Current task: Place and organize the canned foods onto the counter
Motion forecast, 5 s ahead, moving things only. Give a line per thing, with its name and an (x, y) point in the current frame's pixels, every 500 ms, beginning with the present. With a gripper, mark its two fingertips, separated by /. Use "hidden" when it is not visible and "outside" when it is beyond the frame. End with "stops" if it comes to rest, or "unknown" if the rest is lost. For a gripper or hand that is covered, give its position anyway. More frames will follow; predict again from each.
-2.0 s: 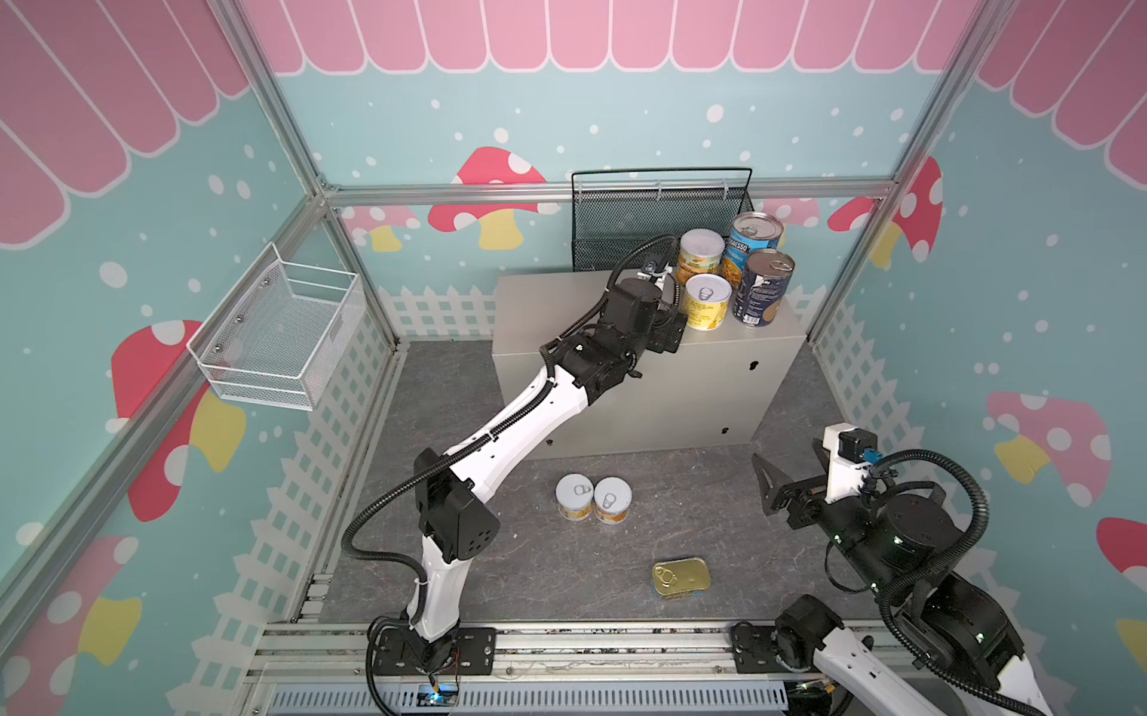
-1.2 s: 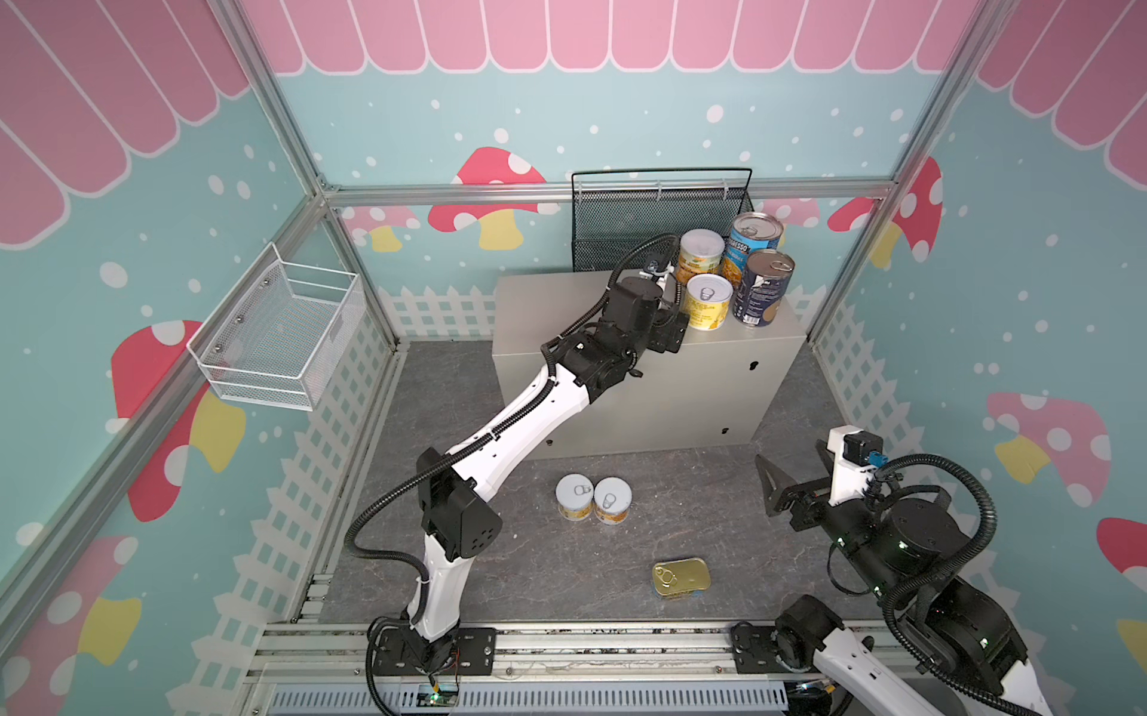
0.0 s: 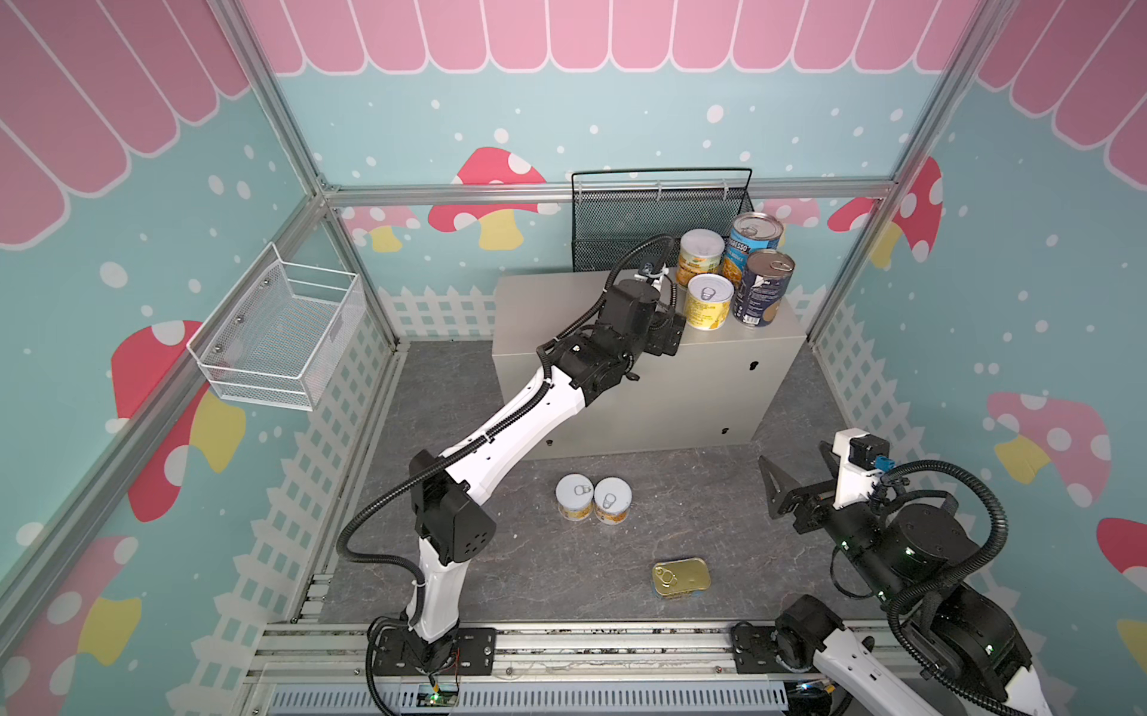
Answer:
small orange-label can: (613, 501) (613, 501) (613, 501) (613, 501) (613, 499) (613, 499) (625, 494) (628, 479) (634, 475) stops
robot's left gripper: (627, 300)/(677, 316) (548, 362)/(602, 383) (507, 463)/(556, 482) (511, 471)/(559, 492) (511, 470)/(558, 491) (513, 469)/(560, 490) (535, 469)/(579, 493) (554, 472)/(593, 501) (586, 474)/(622, 512) (607, 463)/(644, 501) (623, 454)/(658, 491)
robot's right gripper: (761, 458)/(818, 444) (717, 463)/(768, 441) (652, 512)/(683, 483) (623, 534)/(650, 505) (595, 505)/(624, 478) (596, 502)/(620, 479) (609, 499)/(632, 475) (613, 486)/(636, 461) (618, 477)/(641, 450) stops

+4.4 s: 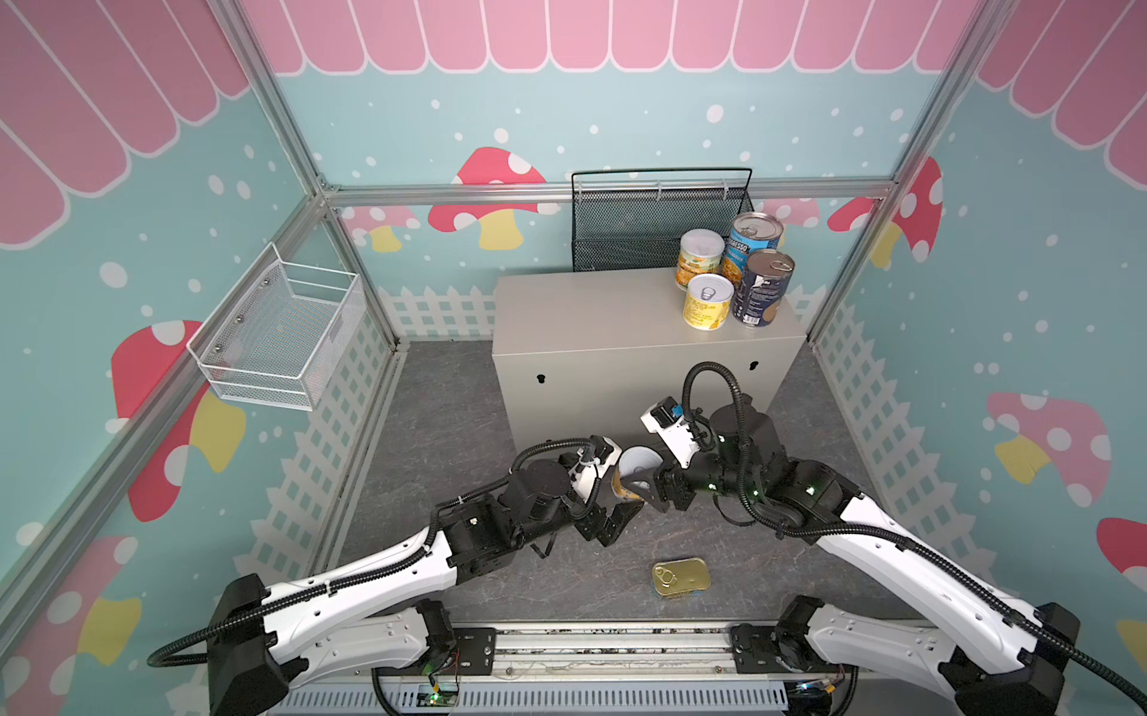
small orange-label can: (638, 474) (638, 473) (638, 469) (631, 395) (651, 344) (659, 316) (658, 306) (657, 305) (654, 299) (652, 283) (655, 274)
robot's left gripper: (603, 466)/(641, 504) (620, 455)/(657, 494) (626, 456)/(655, 487) (614, 404)/(646, 435) (638, 328)/(672, 355) (641, 307)/(675, 328) (646, 280)/(682, 300) (638, 290)/(677, 312) (633, 288)/(668, 306) (637, 265)/(671, 281) (638, 259)/(671, 275)
robot's right gripper: (623, 480)/(645, 452) (624, 478)/(646, 451) (625, 472)/(654, 441) (688, 455)/(732, 425) (714, 484)/(758, 449) (721, 489)/(765, 452) (733, 492)/(778, 454) stops

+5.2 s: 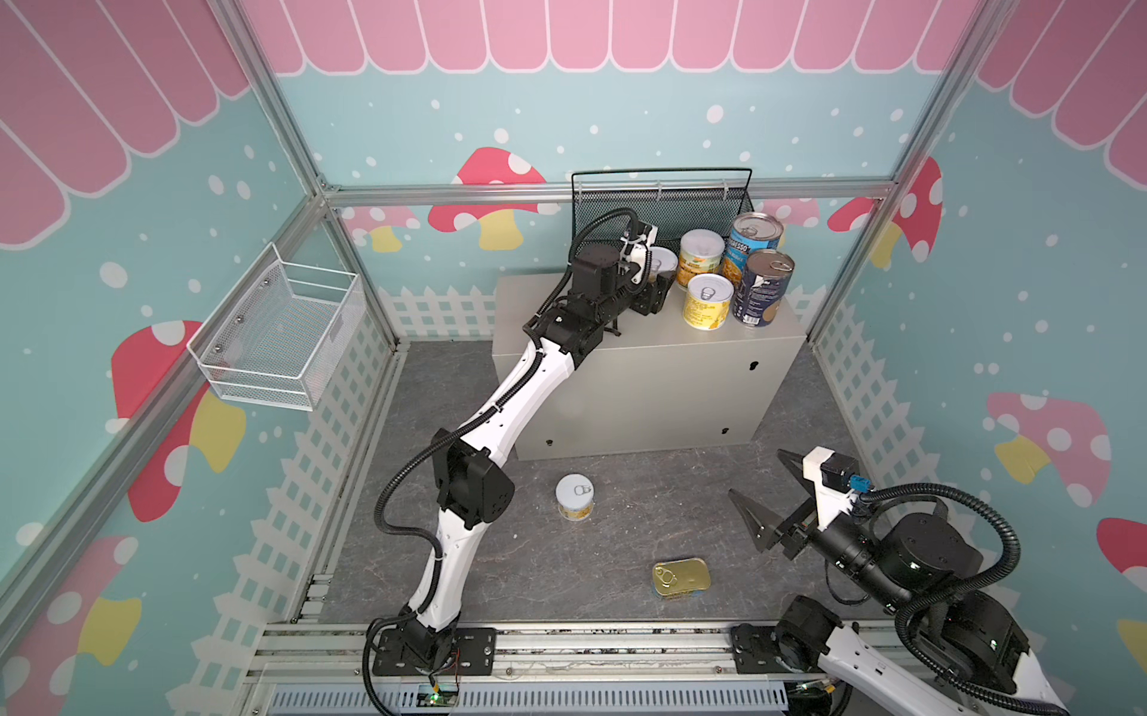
small yellow-label can: (575, 498) (575, 498) (575, 498) (575, 498) (575, 498) (575, 498) (576, 497) (577, 496) (578, 495) (578, 479) (577, 454)
robot's left gripper: (640, 258)/(673, 273) (641, 257)/(674, 273) (636, 259)/(678, 279) (609, 261)/(655, 283) (542, 331)/(592, 356) (526, 452)/(573, 472) (533, 497)/(577, 509) (555, 503)/(593, 515) (564, 495)/(595, 506) (563, 486)/(592, 497) (552, 474)/(581, 487)
robot's right gripper: (730, 490)/(775, 453) (731, 489)/(776, 452) (731, 489)/(777, 452) (731, 488)/(777, 452) (703, 487)/(745, 451) (648, 507)/(683, 474) (643, 523)/(676, 493) (641, 523)/(672, 493) (637, 529)/(667, 498) (635, 522)/(664, 489) (635, 507)/(664, 472)

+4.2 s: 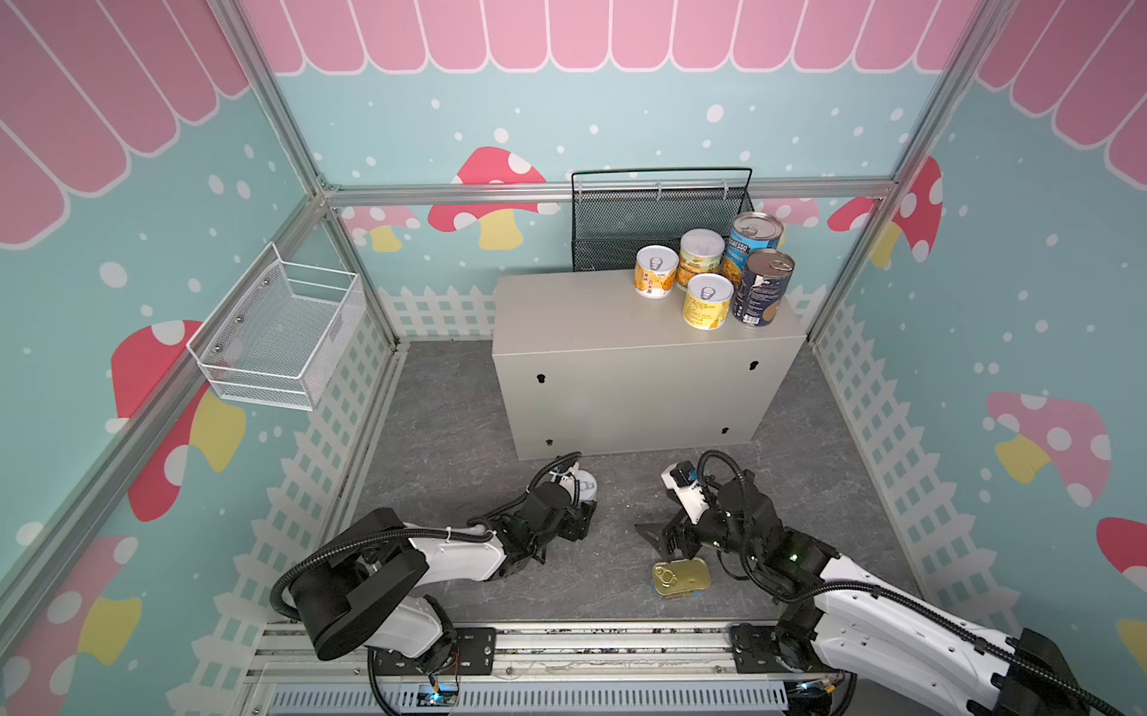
small yellow-label can: (579, 494) (578, 469) (577, 444) (575, 419) (610, 372) (645, 325) (660, 304) stops
robot's left gripper: (564, 494)/(594, 505) (560, 481)/(589, 492) (549, 464)/(579, 479) (559, 418)/(591, 438) (602, 366)/(635, 389) (633, 309)/(665, 328) (640, 296)/(670, 312) stops
robot's right gripper: (636, 527)/(665, 495) (634, 517)/(664, 483) (636, 498)/(666, 460) (648, 489)/(681, 451) (659, 488)/(695, 452) (680, 482)/(723, 452) (688, 478)/(733, 448) (691, 477)/(737, 448) (695, 477)/(742, 448) stops

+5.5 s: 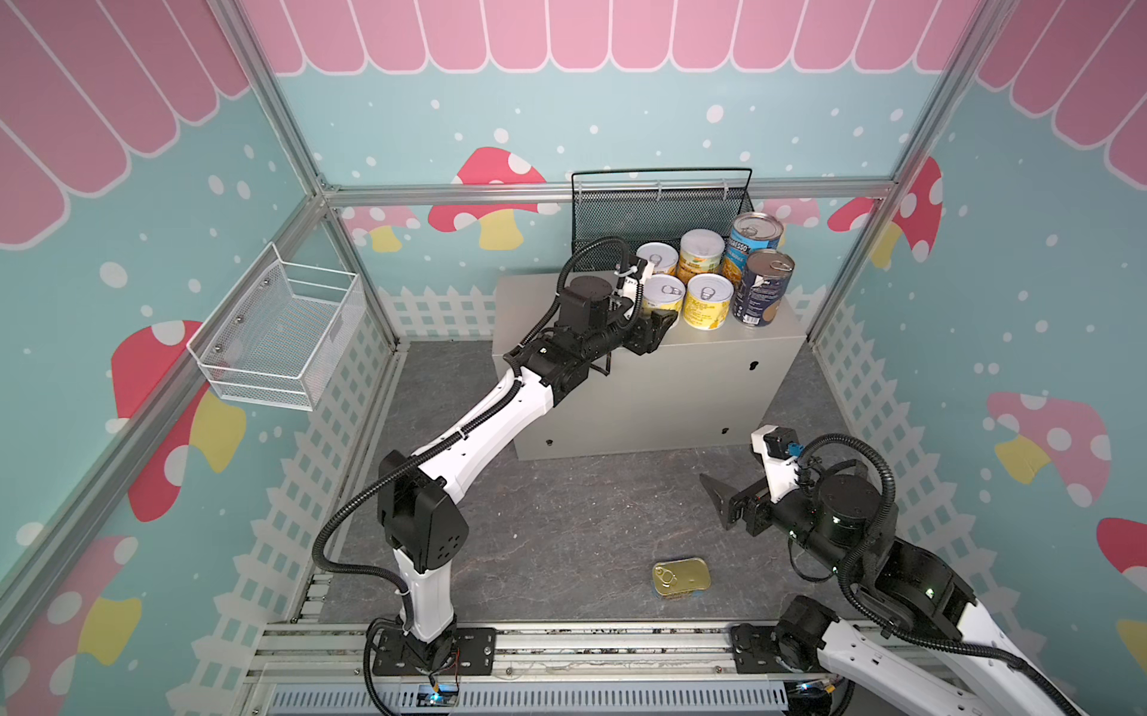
robot's left gripper: (645, 299)/(674, 314) (642, 298)/(678, 316) (626, 297)/(670, 320) (572, 332)/(620, 359) (568, 313)/(618, 336) (586, 287)/(633, 304) stops
robot's right gripper: (701, 476)/(748, 448) (701, 477)/(748, 449) (701, 478)/(748, 450) (688, 479)/(734, 454) (683, 488)/(729, 472) (690, 486)/(735, 471) stops

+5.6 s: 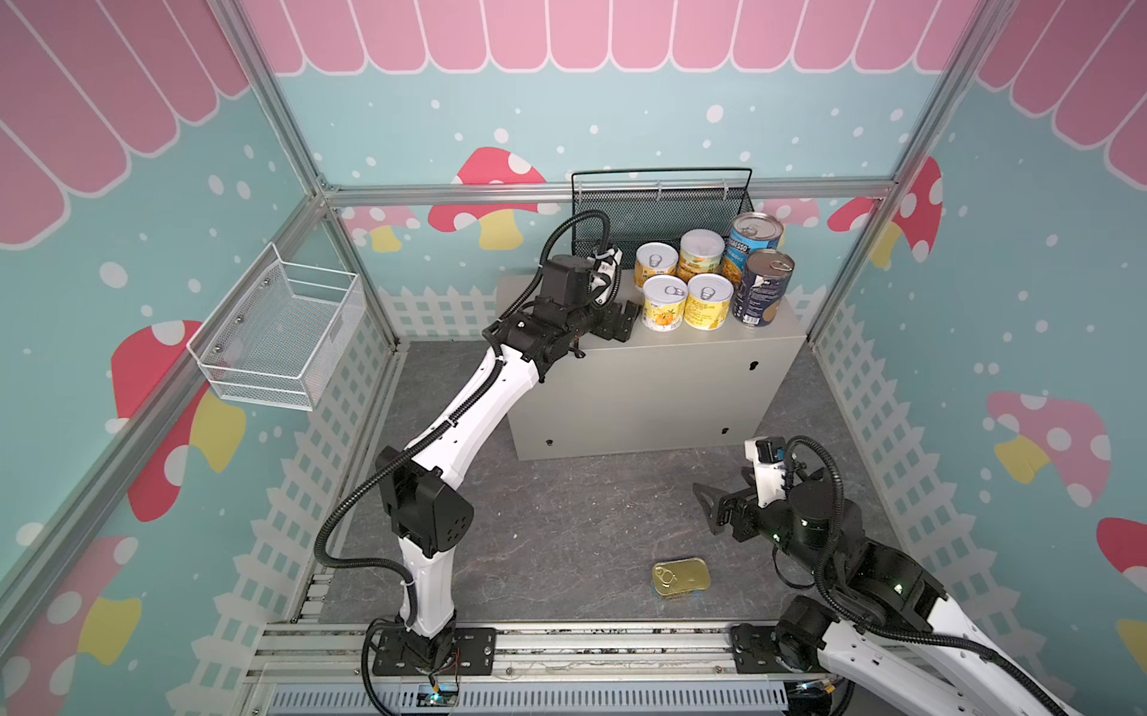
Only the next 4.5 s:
robot's left gripper: (594, 290)/(639, 308) (580, 301)/(626, 319) (566, 360)/(612, 390) (533, 419)/(580, 447) (535, 420)/(582, 447) (541, 429)/(588, 456) (548, 488)/(589, 515) (564, 501)/(603, 529) (559, 496)/(599, 524) (550, 489)/(591, 517)
robot's right gripper: (695, 486)/(740, 471) (694, 486)/(740, 471) (677, 497)/(721, 485) (658, 551)/(700, 542) (656, 585)/(697, 581) (639, 575)/(677, 571) (610, 548)/(649, 536) (640, 553)/(679, 539) (647, 601)/(682, 578) (646, 571)/(668, 558)

